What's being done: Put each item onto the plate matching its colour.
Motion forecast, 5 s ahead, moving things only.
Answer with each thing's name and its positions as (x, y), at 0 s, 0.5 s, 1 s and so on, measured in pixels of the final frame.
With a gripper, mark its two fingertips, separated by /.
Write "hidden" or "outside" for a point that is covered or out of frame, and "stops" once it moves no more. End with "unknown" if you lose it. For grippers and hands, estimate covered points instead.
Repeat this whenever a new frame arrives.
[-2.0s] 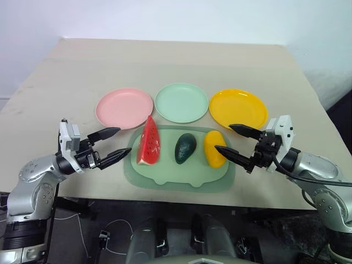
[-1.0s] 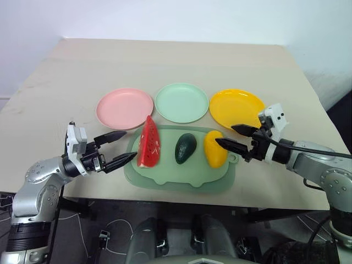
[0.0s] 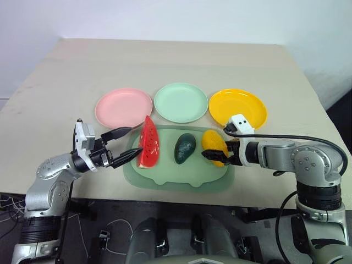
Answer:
yellow mango: (215, 147) (221, 134) (238, 104) (238, 102) (238, 102) (238, 102) (238, 102) (238, 102) (238, 102) (233, 101) (233, 101)
dark green avocado: (185, 148) (184, 148) (183, 148) (180, 148) (180, 148) (180, 148) (179, 148) (180, 148) (181, 106) (170, 106) (167, 108)
red watermelon slice: (149, 145) (147, 145) (146, 145) (144, 145) (144, 145) (144, 145) (144, 145) (144, 145) (144, 145) (140, 147) (140, 147)
left gripper: (133, 128)/(144, 148) (131, 128)/(141, 147) (128, 127)/(140, 147) (127, 128)/(139, 147) (126, 127)/(137, 146) (125, 128)/(137, 148) (124, 125)/(136, 146) (125, 122)/(137, 144) (121, 124)/(135, 145) (117, 127)/(131, 148) (117, 127)/(132, 148)
right gripper: (221, 143)/(201, 153) (227, 130)/(208, 139) (242, 106)/(226, 112) (238, 104)/(219, 110) (216, 110)/(197, 118) (200, 128)/(181, 135) (188, 140)/(169, 146) (186, 142)/(168, 149) (186, 103)/(170, 108) (175, 103)/(160, 108) (179, 100)/(163, 108)

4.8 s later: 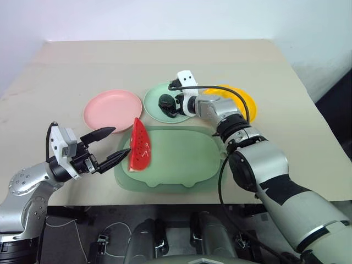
yellow mango: (233, 101) (233, 101) (237, 103) (240, 104) (242, 104) stops
dark green avocado: (168, 105) (167, 112) (170, 112) (173, 112) (176, 112) stops
red watermelon slice: (140, 147) (140, 147) (143, 146) (145, 145) (147, 144) (148, 146) (146, 146) (137, 133) (127, 113) (123, 100) (122, 97)
left gripper: (116, 128)/(131, 149) (118, 125)/(133, 145) (119, 126)/(136, 146) (120, 125)/(138, 142) (126, 122)/(145, 135) (133, 130)/(153, 141) (136, 138)/(154, 147) (129, 128)/(145, 136) (120, 111)/(135, 116) (115, 98)/(130, 102) (108, 87)/(127, 91)
right gripper: (176, 97)/(159, 104) (184, 104)/(169, 115) (194, 117)/(182, 135) (197, 122)/(187, 146) (196, 123)/(186, 149) (198, 123)/(187, 147) (200, 122)/(189, 146) (202, 122)/(190, 145) (203, 121)/(191, 143) stops

